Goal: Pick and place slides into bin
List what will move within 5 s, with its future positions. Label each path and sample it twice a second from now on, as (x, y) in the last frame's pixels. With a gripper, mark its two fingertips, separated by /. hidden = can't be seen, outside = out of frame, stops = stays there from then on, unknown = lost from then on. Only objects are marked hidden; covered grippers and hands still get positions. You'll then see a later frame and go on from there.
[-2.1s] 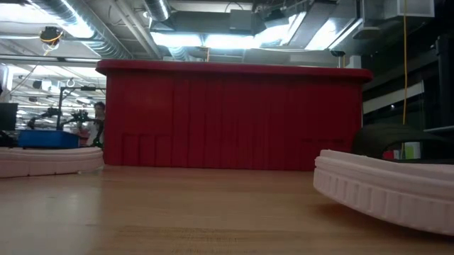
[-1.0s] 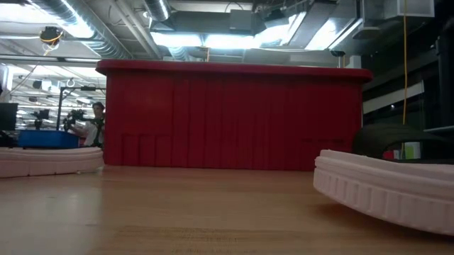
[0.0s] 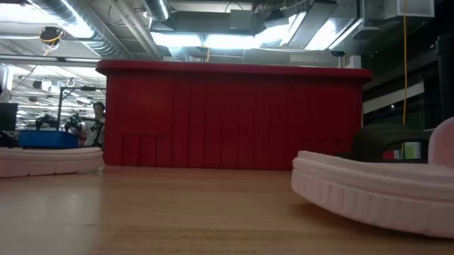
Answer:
robot's right gripper: outside outside outside outside outside outside (448, 134)/(444, 120) (445, 127)/(444, 126) outside outside outside

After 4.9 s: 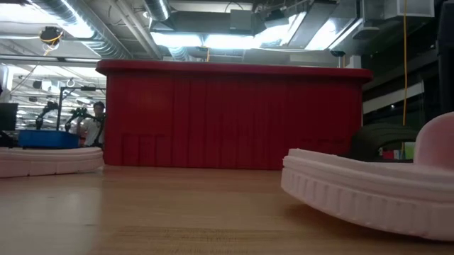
black slide sandal: (404, 150) (404, 150) (404, 150) (404, 150) (404, 150) (394, 152) (393, 152) (393, 148) (386, 129) (378, 111) (365, 92)
pink slide sandal: (384, 186) (384, 186) (384, 186) (384, 185) (384, 185) (378, 180) (376, 179) (368, 175) (366, 177) (363, 179) (362, 181)
robot's right gripper: outside outside outside/(453, 109) outside/(444, 120) (443, 145)/(430, 124) (423, 143)/(418, 123) (420, 138)/(418, 125) (430, 137)/(429, 136) (453, 104)/(452, 103) (446, 74)/(446, 73) (374, 50)/(374, 50)

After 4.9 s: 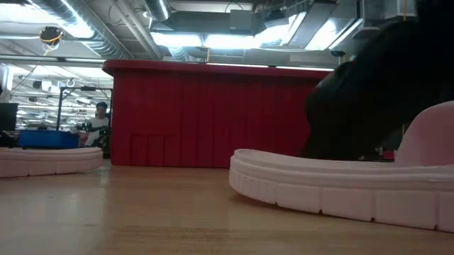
black slide sandal: (372, 96) (333, 77) (293, 59) (254, 41) (256, 39) (215, 17) (217, 13) (226, 16) (228, 17) stops
robot's right gripper: (391, 58)/(391, 58) (326, 4)/(326, 4) (297, 3)/(298, 2) outside outside outside outside outside outside outside outside

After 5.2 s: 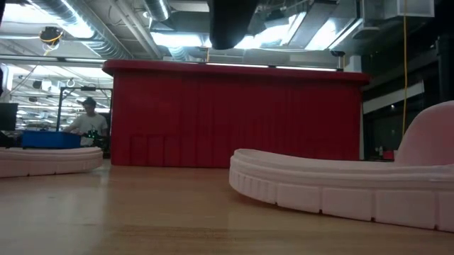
black slide sandal: (232, 21) (241, 21) (251, 19) (250, 19) (239, 19) (231, 22) (223, 25) (221, 33) (224, 47) (222, 66) hidden
robot's left gripper: outside outside outside outside outside outside outside (214, 11)/(214, 12) (212, 24)/(212, 24) (214, 60)/(214, 60) (211, 79)/(211, 79)
robot's right gripper: outside outside outside outside outside outside outside (275, 13)/(275, 13) (279, 15)/(279, 15) (272, 36)/(272, 36) (271, 38)/(271, 38)

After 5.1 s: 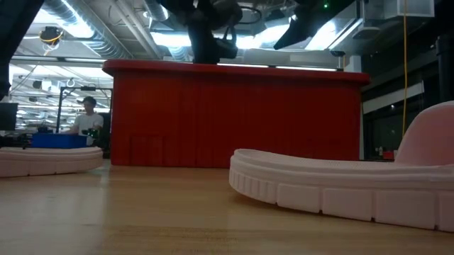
robot's left gripper: (210, 81)/(210, 81) (206, 101)/(206, 101) (207, 104)/(208, 104) (205, 106)/(205, 106) (205, 107)/(205, 108) (202, 109)/(202, 109) (201, 113)/(201, 113) (200, 116)/(200, 117) (200, 117)/(201, 120) stops

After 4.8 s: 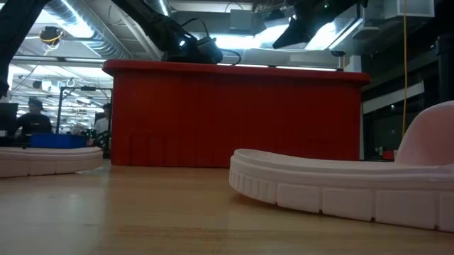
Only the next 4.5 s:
robot's left gripper: (202, 119)/(203, 123) (200, 120)/(201, 124) (201, 119)/(202, 122) (214, 96)/(215, 98) (207, 30)/(209, 29) (190, 6)/(189, 5) outside outside outside outside
robot's right gripper: (270, 38)/(270, 38) (269, 36)/(269, 36) (269, 36)/(269, 36) (269, 36)/(269, 36) (263, 26)/(263, 26) (255, 7)/(255, 8) outside outside outside outside

